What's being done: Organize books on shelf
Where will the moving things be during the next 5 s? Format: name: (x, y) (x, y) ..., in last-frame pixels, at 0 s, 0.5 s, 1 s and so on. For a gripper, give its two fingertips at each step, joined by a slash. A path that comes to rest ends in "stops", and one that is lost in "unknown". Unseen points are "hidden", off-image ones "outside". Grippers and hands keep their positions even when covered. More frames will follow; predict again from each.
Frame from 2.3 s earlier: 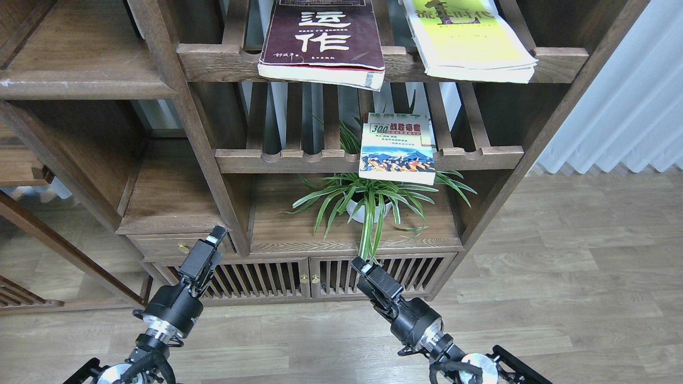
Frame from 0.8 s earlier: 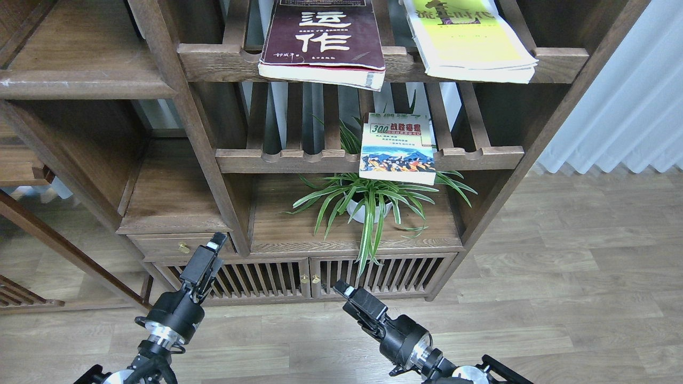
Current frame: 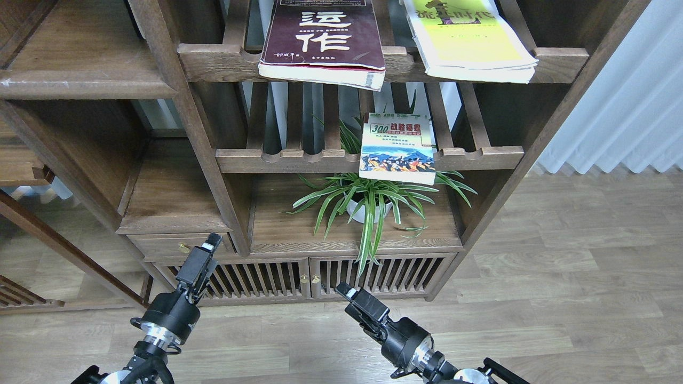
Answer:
small book with blue illustrated cover: (398, 148) (398, 148) (398, 148) (398, 148) (398, 148) (398, 148) (398, 144) (391, 139) (373, 153) (348, 193) (325, 235)
robot's left gripper: (202, 235)/(245, 256) (161, 239)/(208, 254) (136, 251)/(185, 262) (125, 265)/(175, 274) (104, 274)/(156, 282) (94, 267)/(148, 275) (87, 261)/(142, 269) (89, 257)/(144, 266) (127, 251)/(178, 264) (184, 231)/(229, 254) (223, 233)/(264, 262)
robot's right gripper: (358, 281)/(329, 315) (392, 220)/(354, 241) (398, 190)/(357, 207) (401, 185)/(359, 198) (404, 168)/(369, 179) (412, 157)/(389, 161) (400, 153)/(399, 154) (395, 145)/(395, 145) (370, 174)/(370, 174) (343, 215)/(343, 215) (334, 251)/(334, 251)

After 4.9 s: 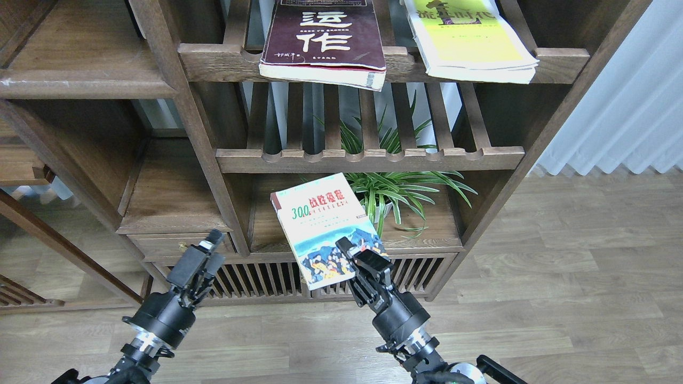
small book with blue illustrated cover: (329, 230) (312, 252) (294, 262) (293, 264) (293, 265) (289, 268) (268, 270) (231, 259) (194, 239) (155, 220) (104, 212)
robot's left gripper: (208, 229)/(252, 255) (261, 248)/(297, 285) (272, 250)/(307, 284) (294, 251)/(315, 270) (301, 253)/(314, 264) (292, 266)/(296, 270) (289, 268)/(292, 272) (230, 255)/(234, 258) (207, 238)/(211, 242) (168, 233)/(171, 237) (122, 207)/(125, 210)
robot's right gripper: (336, 244)/(336, 244) (319, 268)/(319, 268) (301, 278)/(301, 278) (298, 282)/(298, 282) (297, 285)/(297, 285) (311, 270)/(292, 289) (326, 271)/(293, 304) (331, 279)/(299, 312) (331, 276)/(299, 308) (337, 274)/(305, 305) (339, 274)/(307, 305)

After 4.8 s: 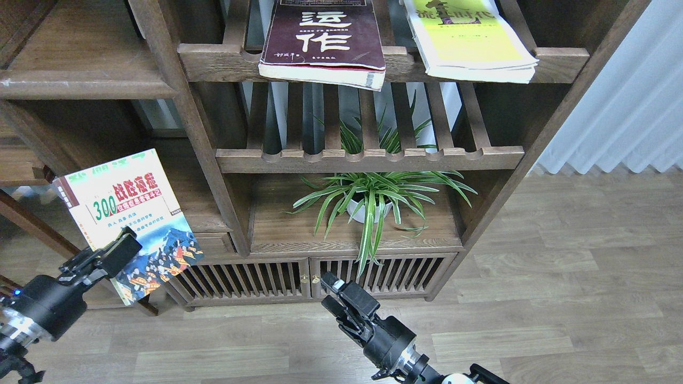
small book with blue illustrated cover: (128, 224) (56, 187) (24, 123) (16, 64) (16, 12) (23, 5) (17, 2) hidden hidden hidden (77, 1)
robot's left gripper: (139, 222)/(142, 225) (59, 189)/(63, 192) outside outside outside outside outside outside outside outside outside
robot's right gripper: (338, 274)/(307, 305) (339, 272)/(307, 303) (336, 265)/(305, 296) (337, 263)/(306, 294) (337, 263)/(306, 294) (337, 263)/(306, 294) (349, 250)/(316, 278) (357, 240)/(324, 266) (364, 232)/(330, 256) (369, 228)/(334, 250) (383, 218)/(348, 238)

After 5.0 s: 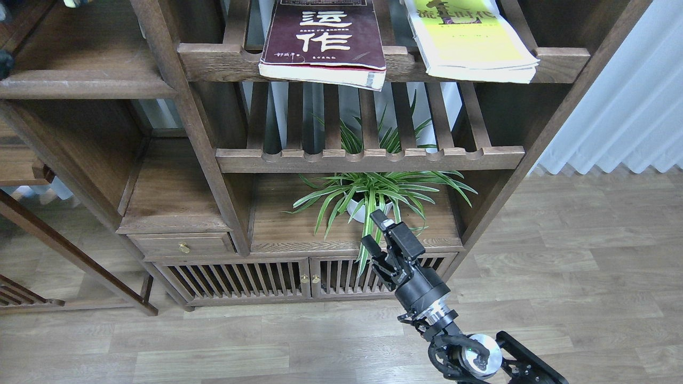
small book with blue illustrated cover: (77, 1) (93, 8) (101, 24) stops
robot's left gripper: outside outside outside outside outside outside/(18, 8) (49, 51)/(105, 91) (103, 130)/(153, 161) (119, 140)/(168, 170) (101, 132)/(152, 162) (80, 116)/(136, 147)
robot's right gripper: (383, 218)/(347, 238) (388, 213)/(352, 231) (388, 212)/(352, 230) (388, 209)/(352, 227) (391, 203)/(354, 221) (387, 202)/(350, 220) (388, 171)/(349, 189) (415, 160)/(376, 180) (493, 109)/(447, 130) (496, 48)/(445, 73) (488, 44)/(439, 66)

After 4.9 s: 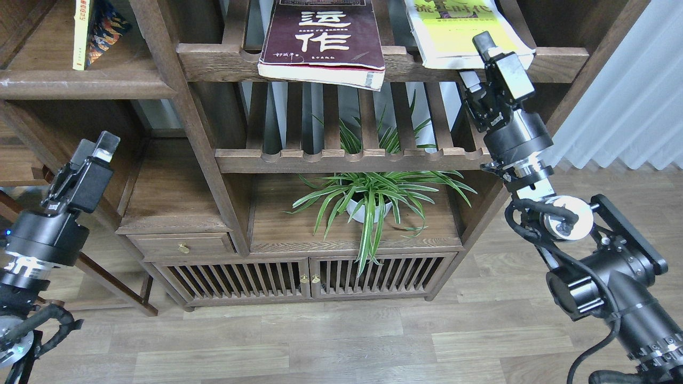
yellow-green book: (466, 29) (466, 30) (469, 28) (482, 31) (506, 49) (494, 159) (472, 234) (417, 268) (360, 287) (338, 298) (322, 308)
robot's left gripper: (81, 118)/(136, 149) (80, 115)/(136, 146) (78, 113)/(135, 145) (71, 112)/(129, 143) (89, 122)/(149, 153) (139, 146)/(196, 177) (196, 204)/(247, 231) (232, 263)/(279, 281) (251, 281)/(296, 296) (255, 289)/(298, 302) (267, 276)/(307, 290)
robot's right gripper: (490, 42)/(441, 64) (485, 46)/(439, 67) (478, 39)/(457, 47) (475, 51)/(475, 51) (507, 101)/(507, 101) (499, 190)/(499, 190) (473, 262)/(473, 262) (420, 295)/(420, 296) (373, 307)/(373, 307) (347, 317)/(346, 318) (331, 332)/(330, 333)

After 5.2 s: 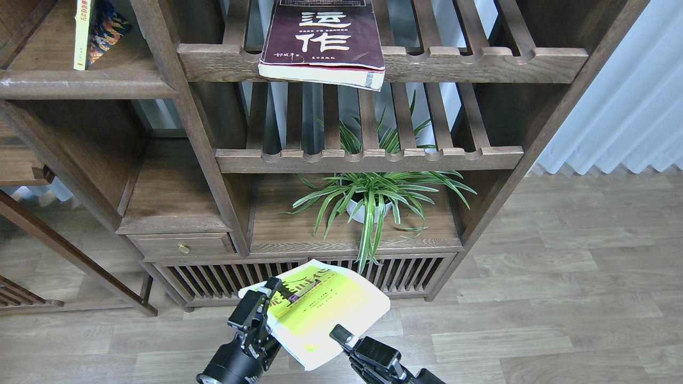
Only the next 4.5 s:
yellow-green book: (319, 311) (321, 319) (321, 323) (308, 316) (255, 293) (141, 263) (54, 203) (24, 81) (18, 37) (11, 11)
robot's left gripper: (276, 283)/(311, 297) (299, 310)/(302, 311) (305, 318)/(307, 319) (290, 303)/(292, 304) (241, 273)/(243, 274) (112, 233)/(114, 234) (19, 163)/(21, 165) outside outside outside
robot's right gripper: (330, 333)/(330, 333) (326, 343)/(326, 344) (334, 334)/(334, 335) (360, 318)/(330, 361) (389, 309)/(359, 348) (388, 304)/(359, 342) (388, 299)/(359, 336) (390, 300)/(361, 337) (392, 298)/(363, 333) (393, 289)/(363, 324)

